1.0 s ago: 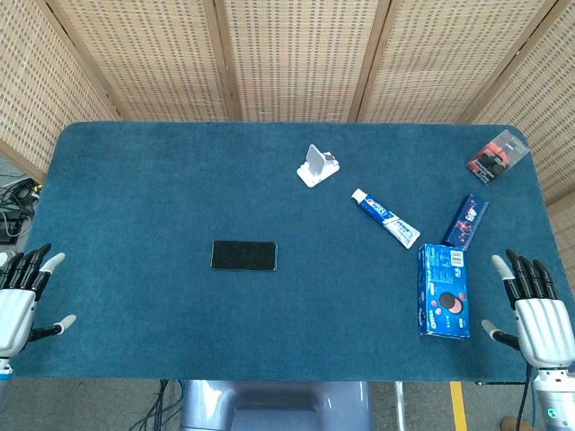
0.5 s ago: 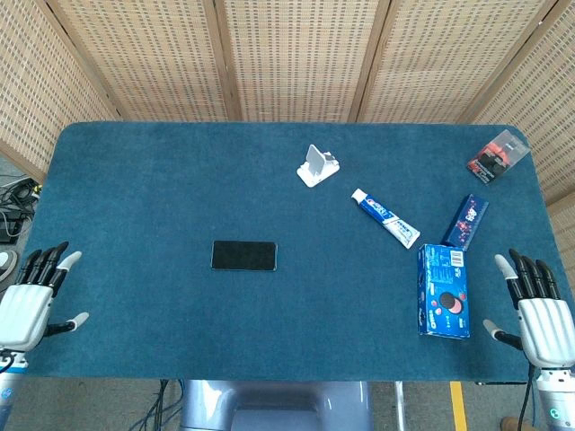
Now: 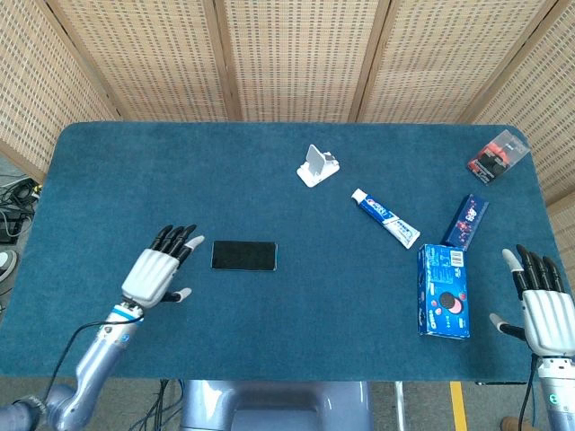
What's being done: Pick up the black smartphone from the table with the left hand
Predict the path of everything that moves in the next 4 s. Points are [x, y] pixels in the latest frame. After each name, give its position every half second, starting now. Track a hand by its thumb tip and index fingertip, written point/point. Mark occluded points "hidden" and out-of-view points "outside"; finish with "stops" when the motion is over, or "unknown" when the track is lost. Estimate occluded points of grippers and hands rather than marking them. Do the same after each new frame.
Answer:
black smartphone: [244, 255] [244, 255] [244, 255] [246, 254] [245, 251] [245, 250] [245, 234] [249, 222] [254, 216]
left robot hand: [190, 290]/[204, 237] [231, 273]/[243, 240] [248, 275]/[261, 242] [251, 273]/[263, 240] [251, 268]/[261, 235] [251, 265]/[260, 234] [247, 250]/[259, 229] [254, 234]/[266, 212] [262, 227]/[279, 192]
right robot hand: [491, 315]/[504, 251] [493, 313]/[506, 249] [498, 312]/[512, 247] stops

